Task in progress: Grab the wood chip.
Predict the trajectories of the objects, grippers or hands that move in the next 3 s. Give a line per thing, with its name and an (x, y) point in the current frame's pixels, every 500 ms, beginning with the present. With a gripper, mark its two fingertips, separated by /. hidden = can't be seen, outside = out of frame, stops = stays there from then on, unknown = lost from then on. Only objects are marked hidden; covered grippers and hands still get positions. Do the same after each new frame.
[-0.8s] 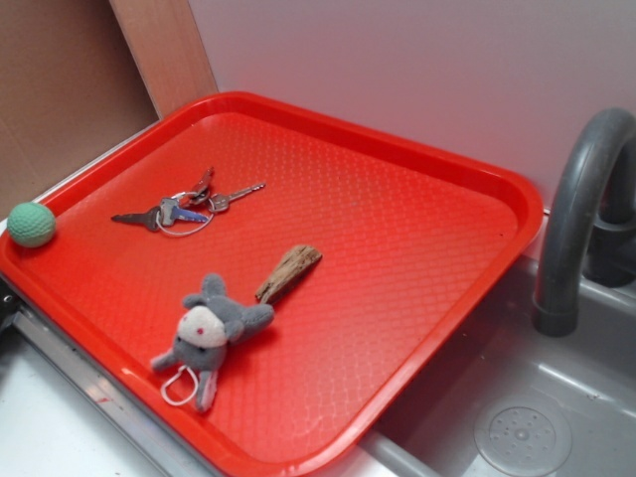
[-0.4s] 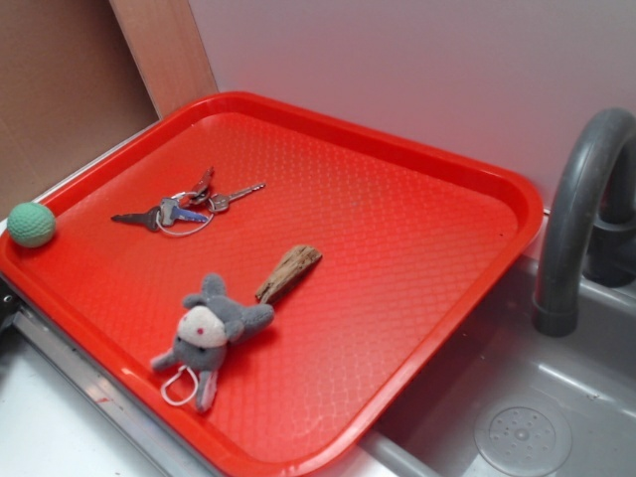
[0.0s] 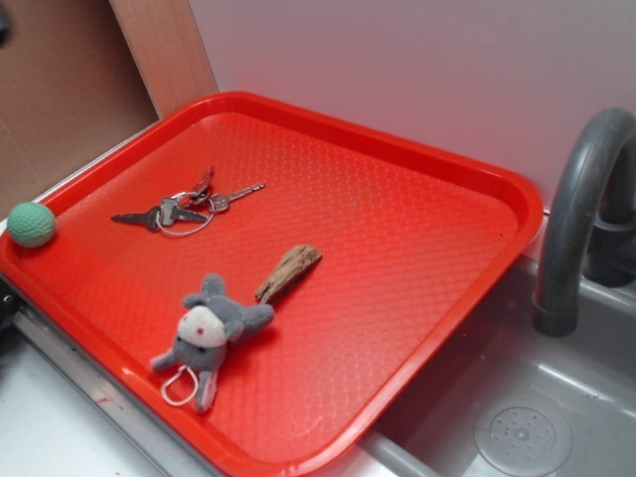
brown wood chip: (289, 272) (289, 272) (289, 272) (289, 272) (289, 272) (265, 239) (224, 185)
robot's right gripper: outside (107, 73)/(156, 61) (173, 163)/(225, 164) (229, 209)/(286, 211) (245, 221)/(300, 230) (249, 220)/(283, 229) (189, 136)/(222, 145)

